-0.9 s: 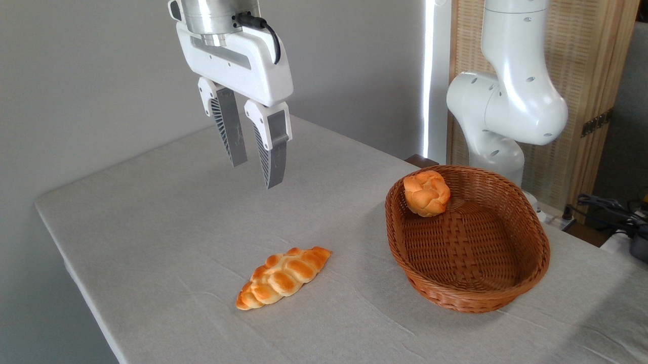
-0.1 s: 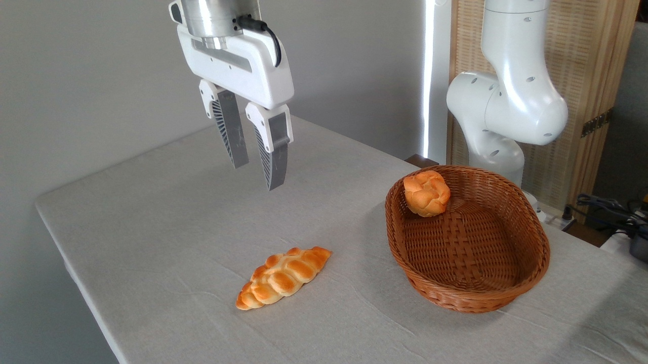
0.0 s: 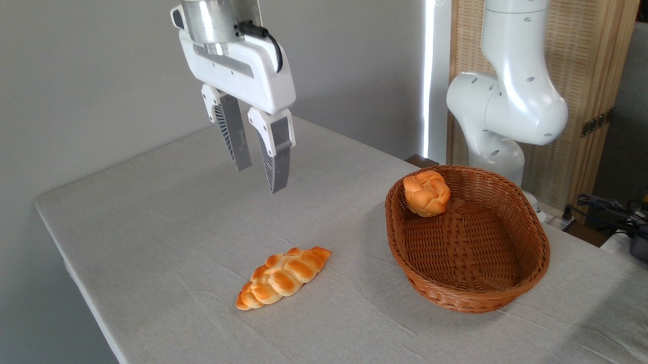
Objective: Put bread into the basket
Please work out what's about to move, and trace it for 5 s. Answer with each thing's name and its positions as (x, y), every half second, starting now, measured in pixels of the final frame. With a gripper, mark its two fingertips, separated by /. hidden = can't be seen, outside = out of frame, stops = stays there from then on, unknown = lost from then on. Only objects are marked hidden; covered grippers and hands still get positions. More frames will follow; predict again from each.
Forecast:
long braided bread loaf: (283, 277) (283, 277) (283, 277) (277, 270) (270, 264) (388, 231) (459, 213) (461, 230) (460, 247) stops
white robot gripper with gray fingers: (244, 169)/(279, 191) (261, 206)/(292, 231) (271, 248)/(302, 271) (267, 254)/(292, 274) (262, 261)/(281, 277) (378, 229)/(396, 244) (449, 212)/(466, 227) (448, 204)/(472, 237) (396, 168)/(419, 203) (339, 157)/(365, 189) (284, 153)/(314, 182)

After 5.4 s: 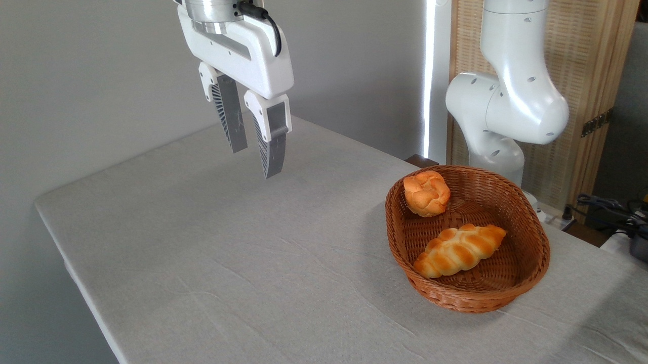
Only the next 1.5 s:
white robot gripper with gray fingers: (240, 151)/(273, 176) (245, 163)/(279, 184) (247, 164)/(282, 186) (249, 165)/(285, 186)

